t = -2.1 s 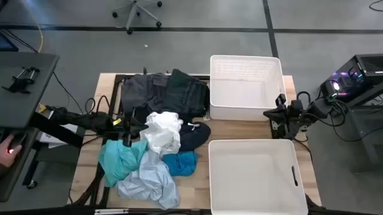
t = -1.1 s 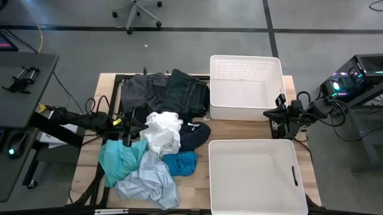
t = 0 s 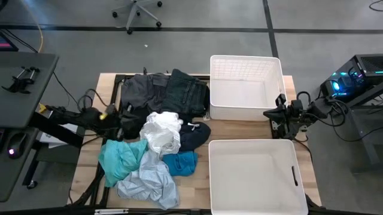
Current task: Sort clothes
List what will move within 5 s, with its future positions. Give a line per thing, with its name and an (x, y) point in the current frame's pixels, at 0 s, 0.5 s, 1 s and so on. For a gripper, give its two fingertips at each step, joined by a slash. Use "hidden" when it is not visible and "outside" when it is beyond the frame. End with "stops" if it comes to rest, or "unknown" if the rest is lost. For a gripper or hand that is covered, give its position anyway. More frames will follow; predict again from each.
folded dark jeans: (186, 94) (186, 94) (186, 94) (186, 94) (188, 94) (189, 94) (189, 94) (183, 85) (203, 31) (235, 72) (243, 75)
robot's left gripper: (143, 119)/(143, 119) (149, 88)/(149, 88) (174, 72)/(175, 73) (170, 88)/(177, 90) (164, 103)/(173, 105) (174, 103)/(176, 104) (173, 99)/(174, 99) (171, 84)/(172, 85) (185, 34)/(185, 34) (224, 59)/(225, 60) (234, 62)/(235, 63)

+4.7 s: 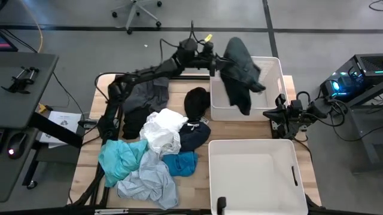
folded dark jeans: (241, 73) (244, 76) (239, 83) (238, 85) stops
black garment with tag: (197, 103) (197, 103) (197, 103) (197, 103) (197, 103) (197, 103) (197, 105) (197, 105) (206, 90) (220, 76) (231, 79)
robot's left gripper: (233, 61)/(233, 62) (231, 65)/(232, 66) (232, 55)/(234, 60) (211, 63)/(214, 68) (186, 91)/(188, 95) (199, 99)/(200, 104) (196, 108)/(196, 110) (196, 102)/(196, 102) (203, 74)/(203, 74) (216, 67)/(216, 67) (240, 63)/(241, 64)

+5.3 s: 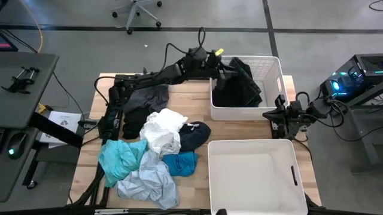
robot's left gripper: (235, 68)/(237, 72) (223, 64)/(225, 69) (214, 67)/(215, 73) (208, 70)/(209, 77) (194, 65)/(195, 71) (171, 64)/(174, 67) (153, 71)/(156, 75) (142, 65)/(145, 71) (135, 70)/(138, 76) (130, 75)/(133, 80) (135, 77)/(137, 82)
robot's right gripper: (263, 115)/(263, 115) (262, 115)/(262, 115) (262, 115)/(262, 115) (262, 115)/(262, 115) (262, 115)/(262, 115) (262, 115)/(262, 115) (279, 91)/(279, 91) (230, 92)/(230, 92) (168, 93)/(168, 93) (154, 109)/(154, 108) (160, 131)/(164, 124)

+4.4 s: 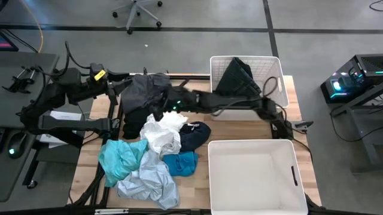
white garment: (163, 131) (162, 132) (162, 133) (163, 113) (200, 107) (249, 157) (250, 177) (249, 185) stops
robot's left gripper: (130, 75)/(133, 80) (134, 77)/(137, 82) (136, 77)/(139, 82) (124, 67)/(127, 72) (119, 64)/(122, 69) (119, 64)/(122, 69) (117, 61)/(121, 66) (117, 59)/(121, 65) (117, 60)/(121, 65) (118, 60)/(122, 66) (120, 63)/(124, 68)
robot's right gripper: (151, 103)/(151, 103) (158, 128)/(163, 121) (161, 126)/(162, 125) (159, 92)/(159, 92) (228, 77)/(228, 77) (249, 118)/(249, 118) (247, 176)/(247, 176) (242, 182)/(244, 181) (242, 183)/(250, 179) (199, 139)/(203, 136) (169, 113)/(172, 107)

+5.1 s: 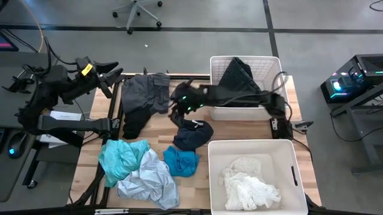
black garment with tag: (227, 97) (227, 97) (227, 97) (227, 97) (227, 98) (226, 100) (225, 103) (224, 103) (222, 103) stops
navy drawstring shorts: (193, 134) (192, 134) (190, 133) (189, 100) (241, 87) (243, 98) (244, 102) stops
robot's right gripper: (169, 117)/(172, 111) (186, 136)/(188, 130) (181, 132)/(181, 132) (189, 81)/(189, 81) (236, 66)/(236, 66) (245, 105)/(245, 105) (243, 98)/(249, 97) (240, 85)/(249, 84) (235, 81)/(236, 81) (245, 85)/(245, 85) (245, 100)/(248, 100)

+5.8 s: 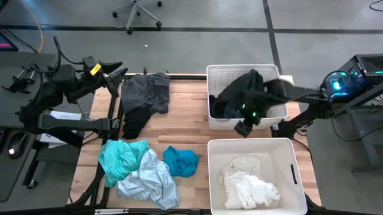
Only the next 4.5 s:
folded dark jeans: (242, 92) (242, 86) (242, 83) stops
black garment with tag: (220, 107) (220, 102) (220, 98) stops
navy drawstring shorts: (244, 107) (243, 101) (243, 97) stops
bright blue garment: (181, 162) (181, 162) (181, 162) (181, 162) (181, 162) (181, 162) (181, 162) (184, 148) (188, 130) (194, 122)
white perforated basket: (245, 97) (245, 92) (245, 88) stops
robot's left gripper: (124, 63)/(129, 68) (133, 65)/(138, 71) (131, 68)/(135, 74) (143, 80)/(146, 86) (164, 117)/(165, 123) (180, 144)/(180, 150) (176, 155)/(174, 160) (178, 146)/(178, 146) (188, 123)/(188, 123) (192, 113)/(192, 114)
robot's right gripper: (239, 133)/(243, 128) (245, 123)/(250, 119) (243, 121)/(249, 117) (214, 94)/(219, 89) (212, 118)/(215, 110) (218, 119)/(221, 111) (223, 120)/(226, 112) (222, 123)/(224, 114) (196, 123)/(198, 115) (195, 118)/(195, 117)

